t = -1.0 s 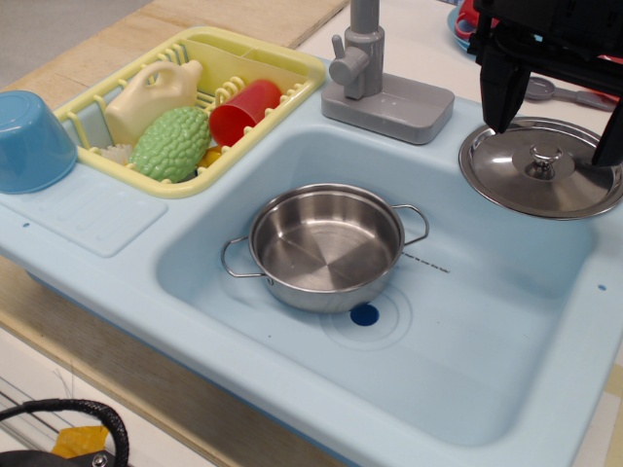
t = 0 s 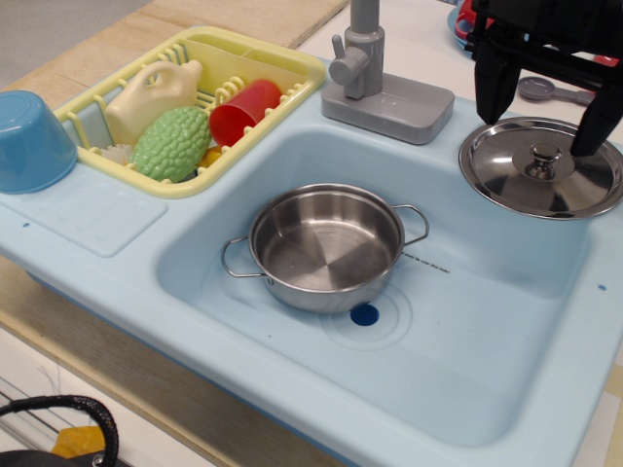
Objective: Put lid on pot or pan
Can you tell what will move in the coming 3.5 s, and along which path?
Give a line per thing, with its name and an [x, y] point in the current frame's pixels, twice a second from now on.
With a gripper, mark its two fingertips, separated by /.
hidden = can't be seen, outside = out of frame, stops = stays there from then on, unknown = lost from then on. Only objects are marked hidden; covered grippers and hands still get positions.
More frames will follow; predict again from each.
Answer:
round steel lid: [542, 167] [542, 167] [542, 167] [539, 179] [536, 192] [454, 192] [356, 190] [332, 205]
black robot gripper: [490, 123]/[580, 154] [495, 131]/[585, 159] [493, 147]/[579, 175] [505, 169]/[566, 188] [517, 192]/[552, 201] [434, 193]/[469, 200] [338, 191]/[373, 195] [313, 206]/[348, 209]

